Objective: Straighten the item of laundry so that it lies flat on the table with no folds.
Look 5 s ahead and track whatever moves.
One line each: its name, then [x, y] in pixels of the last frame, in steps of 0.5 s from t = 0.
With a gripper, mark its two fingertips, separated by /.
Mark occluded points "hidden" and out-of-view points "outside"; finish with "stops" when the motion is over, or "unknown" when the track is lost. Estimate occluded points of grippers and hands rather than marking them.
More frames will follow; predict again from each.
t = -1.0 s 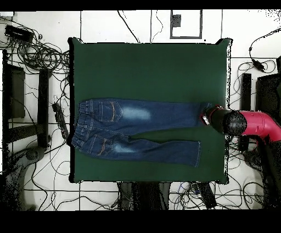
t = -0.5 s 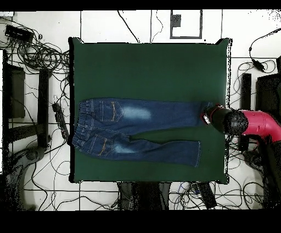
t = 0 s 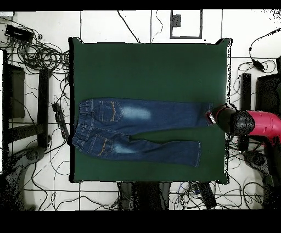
robot gripper: [209, 113]/[214, 108] [227, 118]/[233, 112] [231, 128]/[237, 124] [227, 137]/[233, 133] [217, 135]/[223, 132] [201, 124]/[208, 122] [195, 119]/[202, 118] [195, 119]/[202, 119] [193, 123]/[199, 123] [194, 123]/[197, 123] [198, 124]/[201, 124]

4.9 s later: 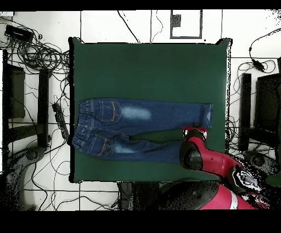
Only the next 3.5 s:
robot gripper: [195, 123]/[198, 123] [209, 126]/[212, 127] [210, 130]/[213, 131] [209, 131]/[214, 132] [211, 131]/[217, 133] [212, 134]/[218, 136] [207, 142]/[213, 145] [198, 153]/[205, 156]

